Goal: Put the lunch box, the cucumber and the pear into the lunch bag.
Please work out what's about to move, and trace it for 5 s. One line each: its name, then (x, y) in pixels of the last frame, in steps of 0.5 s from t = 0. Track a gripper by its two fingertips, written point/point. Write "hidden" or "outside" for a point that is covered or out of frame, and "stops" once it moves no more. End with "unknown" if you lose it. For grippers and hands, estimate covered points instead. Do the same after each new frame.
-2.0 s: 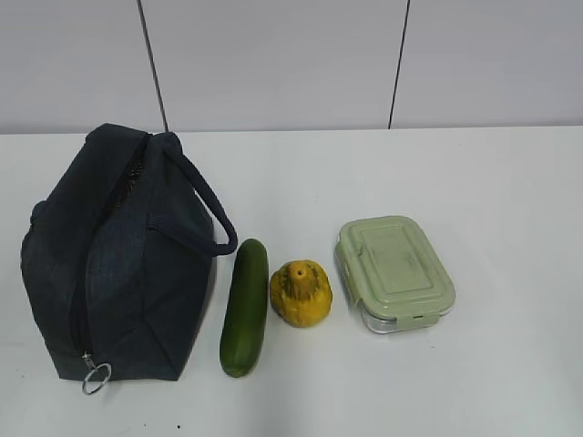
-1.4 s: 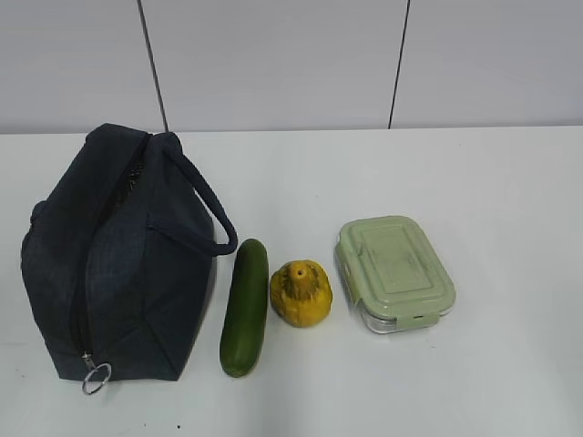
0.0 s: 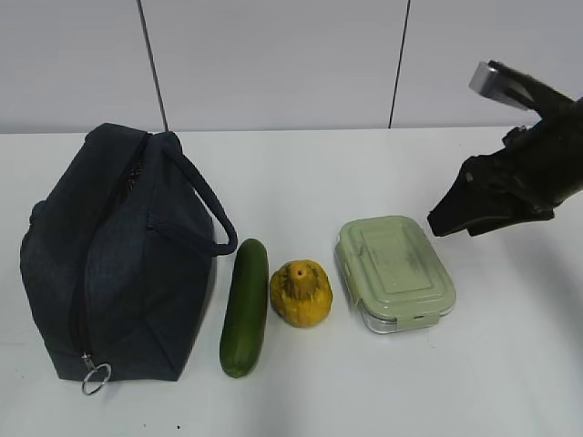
robot's right gripper: (433, 226)/(462, 227) (487, 173)/(498, 183) (487, 207)/(495, 216) (460, 220)/(483, 239) (434, 231)/(461, 250) (414, 243)/(439, 257) (407, 261)/(432, 276) (407, 262)/(424, 273) stops

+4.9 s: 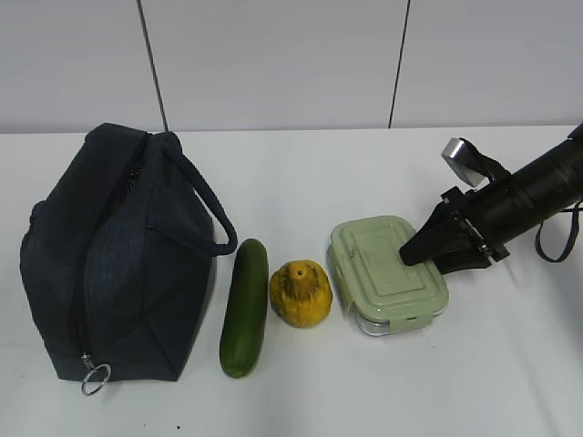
dark blue lunch bag: (120, 257) (120, 257) (123, 257) (123, 257) (124, 257) (124, 258) (137, 249) (148, 239) stops
green-lidded lunch box: (388, 275) (388, 275) (388, 275) (383, 239) (378, 202) (374, 166) (283, 85) (179, 40) (137, 62) (166, 149) (192, 208)
robot's left gripper: outside outside (31, 243)/(53, 236) (52, 253)/(53, 253) (56, 251)/(57, 251) (57, 252)/(58, 252) (72, 234)/(73, 234) (94, 199)/(94, 199) (94, 199)/(95, 198) (94, 200)/(94, 199) (86, 208)/(86, 208)
robot's right gripper: (407, 261)/(421, 271) (407, 261)/(421, 271) (407, 261)/(421, 271) (403, 256)/(417, 267) (407, 232)/(422, 242) (394, 159)/(406, 175) (318, 81)/(329, 103) (223, 4)/(235, 38) (180, 44)/(196, 74) (197, 138)/(214, 159) (215, 201)/(238, 212)

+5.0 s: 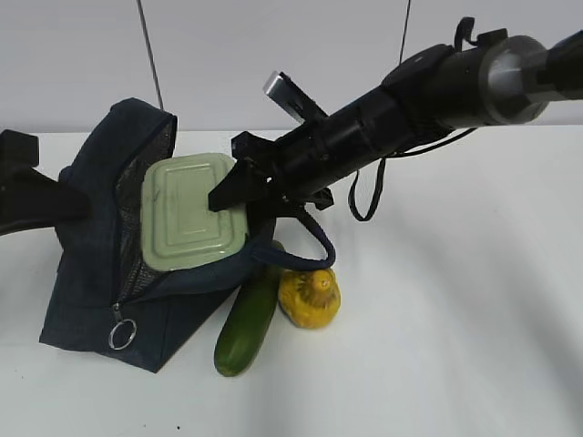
green-lidded lunch box: (194, 213) (172, 219) (161, 230) (150, 237) (148, 239) (148, 239) (148, 239) (148, 239) (148, 239) (148, 239) (153, 242)
yellow pear: (309, 296) (307, 293) (306, 292) (306, 292) (307, 291) (307, 290) (308, 289) (292, 271) (241, 211) (180, 159) (156, 192)
robot's left gripper: (86, 209)/(86, 209) (96, 230)/(96, 229) (96, 230)/(96, 230) (95, 229)/(95, 229) (95, 230)/(95, 230) (95, 230)/(95, 230) (95, 230)/(95, 230) (95, 230)/(95, 230) (95, 230)/(95, 230) (96, 227)/(96, 227) (108, 226)/(108, 226)
robot's right gripper: (213, 202)/(235, 213) (174, 208)/(202, 216) (156, 182)/(195, 192) (266, 147)/(297, 135) (314, 223)/(339, 210) (294, 272)/(326, 251) (307, 283)/(329, 265) (311, 278)/(325, 265) (312, 180)/(327, 168) (195, 144)/(215, 139) (172, 187)/(190, 183)

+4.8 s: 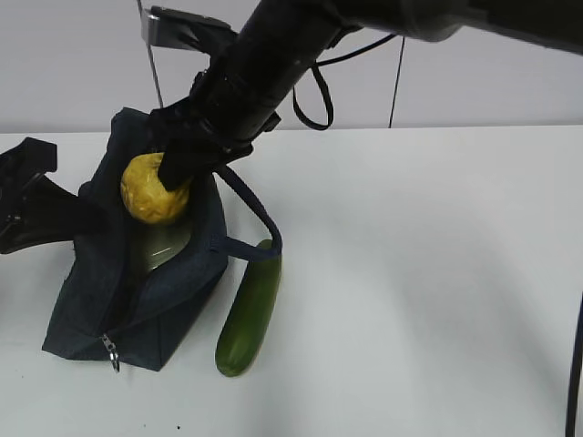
green cucumber: (251, 309) (251, 309) (251, 309) (251, 309) (251, 309) (251, 309) (251, 309) (247, 308) (252, 309) (283, 302) (322, 230)
yellow pear: (156, 188) (157, 200) (157, 210) (156, 210) (155, 210) (155, 210) (155, 209) (154, 209) (153, 209) stops
robot's right gripper: (169, 178)/(187, 174) (151, 162)/(178, 159) (178, 167)/(213, 158) (241, 152)/(268, 143) (268, 224)/(299, 218) (240, 306)/(271, 304) (217, 305)/(271, 305) (226, 296)/(280, 294) (226, 291)/(278, 290) (264, 307)/(304, 298) (303, 247)/(332, 232)

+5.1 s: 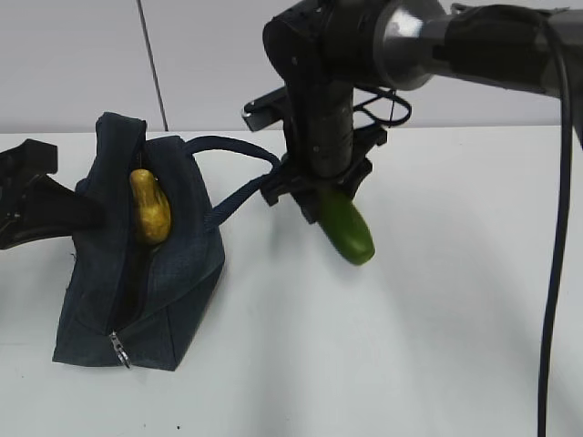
dark blue lunch bag: (143, 246) (143, 246) (143, 246) (143, 246) (143, 246) (143, 246) (144, 245) (187, 231) (249, 217) (271, 227) (293, 237)
green-lidded lunch box: hidden (148, 248) hidden hidden hidden hidden hidden hidden (248, 230) (273, 239) (297, 248)
green cucumber: (332, 207) (301, 98) (252, 152) (202, 207) (164, 249) (164, 249) (166, 247) (212, 227) (279, 206) (302, 220) (324, 233)
yellow pear: (148, 209) (150, 211) (150, 212) (150, 213) (149, 213) (149, 213) (150, 213) (186, 207) (240, 201) (265, 206) (291, 211)
robot's left gripper: (103, 218)/(103, 218) (102, 218)/(103, 218) (102, 218)/(102, 218) (103, 218)/(103, 218) (104, 219)/(104, 219) (104, 219)/(104, 219) (104, 219)/(104, 219) (113, 193)/(113, 193) (216, 181)/(216, 181) (252, 221)/(253, 221) (252, 220)/(253, 220)
robot's right gripper: (315, 212)/(342, 196) (271, 101)/(304, 92) (117, 162)/(157, 168) (114, 196)/(167, 196) (136, 119)/(189, 114) (174, 158)/(219, 149) (201, 175)/(203, 174) (233, 150)/(234, 150) (343, 141)/(343, 141) (370, 156)/(375, 153) (341, 162)/(377, 144)

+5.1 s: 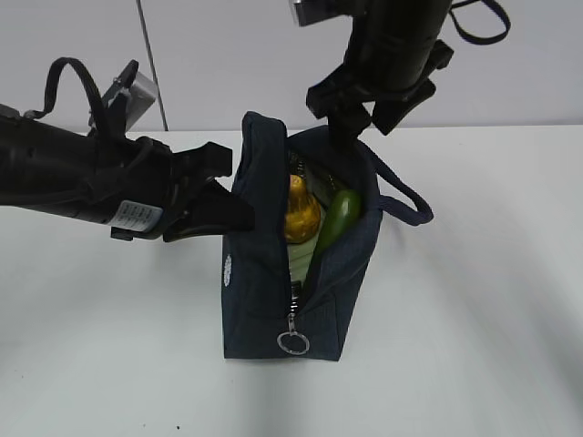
robot's left gripper: (252, 220)/(253, 220) (240, 225)/(255, 217) (205, 208)/(229, 209) (196, 206)/(220, 211) (222, 220)/(246, 227) (243, 235)/(269, 244) (251, 243)/(261, 247) (242, 248)/(271, 254) (252, 261)/(272, 262) (263, 264)/(263, 264) (264, 268)/(264, 268)
robot's right gripper: (339, 145)/(377, 128) (349, 19)/(396, 6) (403, 81)/(447, 66) (447, 273)/(488, 246) (457, 354)/(495, 321) (451, 347)/(490, 317) (450, 348)/(476, 324) (447, 347)/(470, 323) (447, 347)/(470, 323) (419, 394)/(431, 356) (353, 357)/(372, 339)

